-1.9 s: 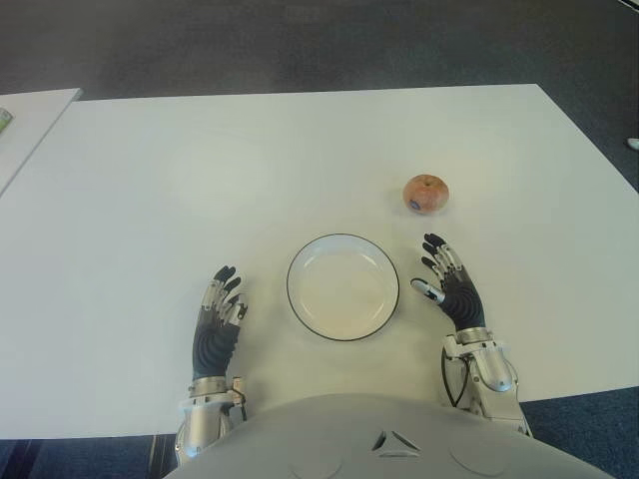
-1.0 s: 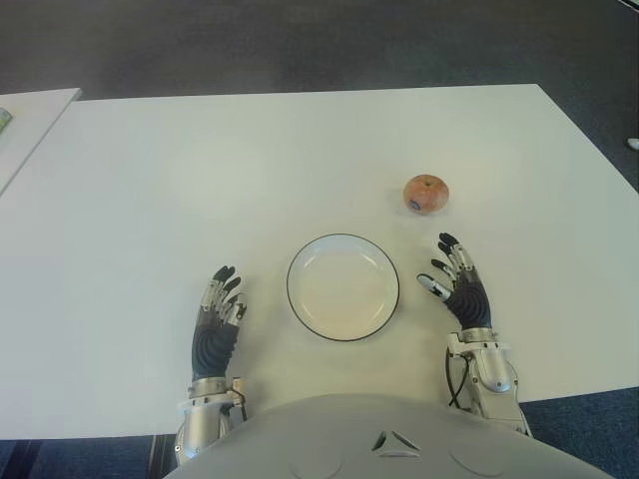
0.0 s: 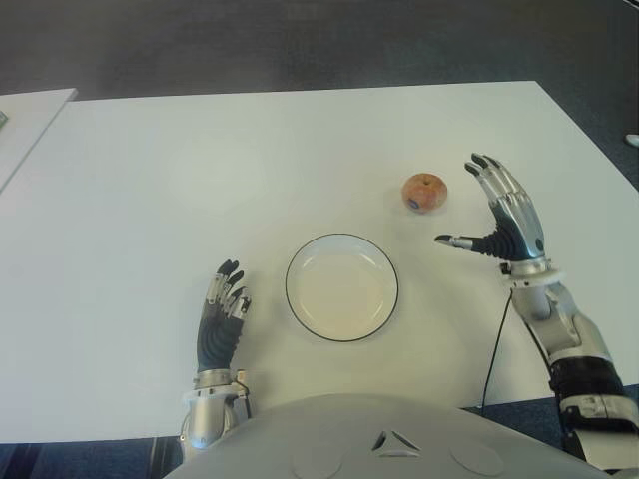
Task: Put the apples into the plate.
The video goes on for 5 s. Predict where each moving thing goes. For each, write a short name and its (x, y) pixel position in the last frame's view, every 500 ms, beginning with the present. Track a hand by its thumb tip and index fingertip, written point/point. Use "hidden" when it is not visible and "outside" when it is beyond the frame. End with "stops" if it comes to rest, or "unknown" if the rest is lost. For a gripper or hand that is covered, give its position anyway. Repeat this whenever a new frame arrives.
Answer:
left robot hand: (247, 297)/(230, 260) (249, 296)/(231, 259) (250, 297)/(232, 260) (248, 299)/(231, 263) (245, 303)/(229, 266) (243, 304)/(227, 268) (241, 305)/(225, 268) stops
right robot hand: (434, 238)/(465, 165) (414, 220)/(429, 147) (400, 200)/(411, 135) (395, 194)/(405, 137) (398, 198)/(408, 148) (403, 203)/(414, 155) (409, 207)/(421, 158) (412, 208)/(425, 159) (412, 212)/(425, 164) (407, 213)/(419, 167) (397, 212)/(409, 166)

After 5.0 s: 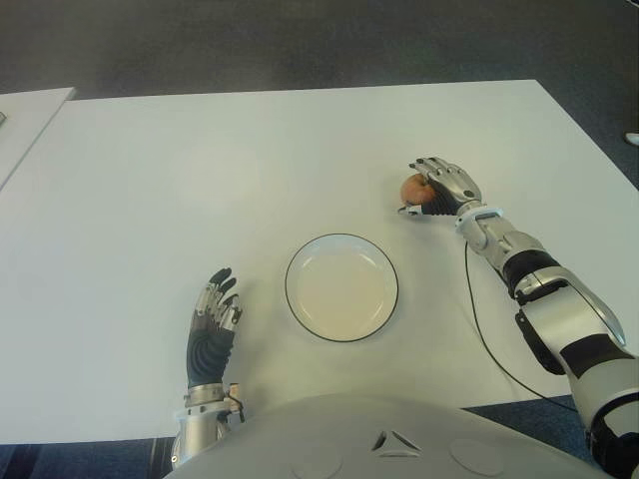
red apple: (422, 193) (419, 194) (415, 195) (410, 197) (409, 198) (408, 188) (400, 184) (380, 212) (358, 246) (345, 268) (345, 277)
left robot hand: (238, 306)/(224, 268) (238, 304)/(224, 267) (237, 302)/(224, 265) (235, 302)/(223, 264) (233, 302)/(221, 263) (233, 302)/(221, 263) (235, 301)/(221, 263) (238, 298)/(224, 261) (241, 294)/(227, 260) stops
right robot hand: (397, 212)/(409, 166) (396, 215)/(405, 173) (393, 219)/(400, 178) (389, 222)/(395, 180) (388, 223)/(393, 181) (387, 216)/(392, 170) (380, 218)/(381, 164) (365, 251)/(354, 193) (350, 288)/(328, 228) (340, 311)/(313, 251) (343, 320)/(313, 261)

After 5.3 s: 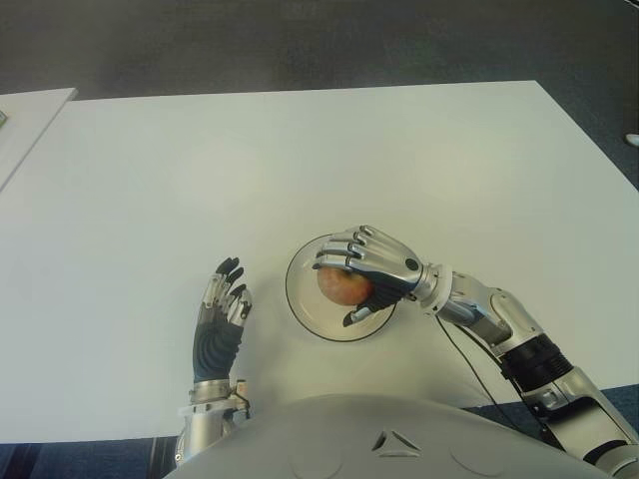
red apple: (345, 281) (343, 284) (341, 281) (337, 279) (334, 273) (337, 274) (348, 285) (357, 291) (359, 301) (360, 304) (361, 299)
left robot hand: (247, 292)/(231, 257) (248, 292)/(231, 257) (249, 291)/(231, 257) (250, 290)/(233, 256) (252, 290)/(235, 256) (253, 290)/(237, 255) (254, 288)/(239, 253) (254, 284)/(239, 249) (254, 282)/(240, 248) (257, 281)/(243, 247) (260, 280)/(246, 247)
right robot hand: (344, 324)/(313, 266) (343, 325)/(313, 271) (341, 319)/(311, 269) (337, 316)/(307, 268) (334, 309)/(305, 262) (336, 312)/(308, 262) (347, 327)/(320, 272) (355, 334)/(329, 275) (354, 323)/(325, 256) (354, 310)/(322, 237) (371, 294)/(340, 224)

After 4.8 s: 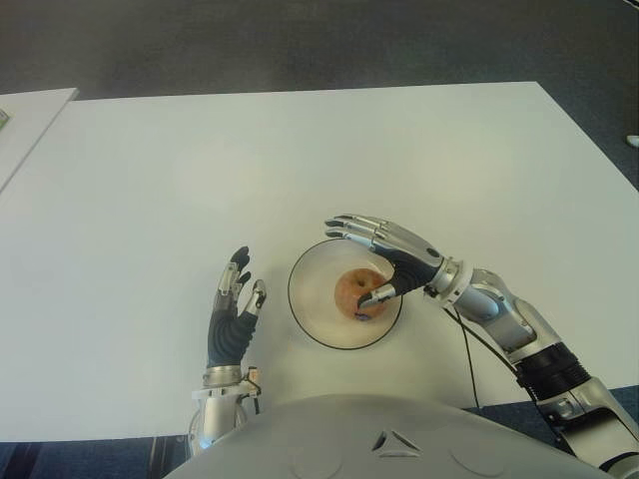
red apple: (361, 294) (361, 308) (361, 303) stops
left robot hand: (261, 280)/(247, 246) (260, 280)/(245, 249) (253, 278)/(236, 247) (246, 273)/(228, 242) (240, 274)/(222, 244) (241, 282)/(222, 249) (245, 289)/(226, 253) stops
right robot hand: (358, 305)/(326, 234) (395, 270)/(368, 206) (444, 254)/(440, 213) (449, 254)/(449, 221) (439, 260)/(441, 225) (429, 268)/(435, 227) (423, 270)/(430, 228) (420, 271)/(430, 229) stops

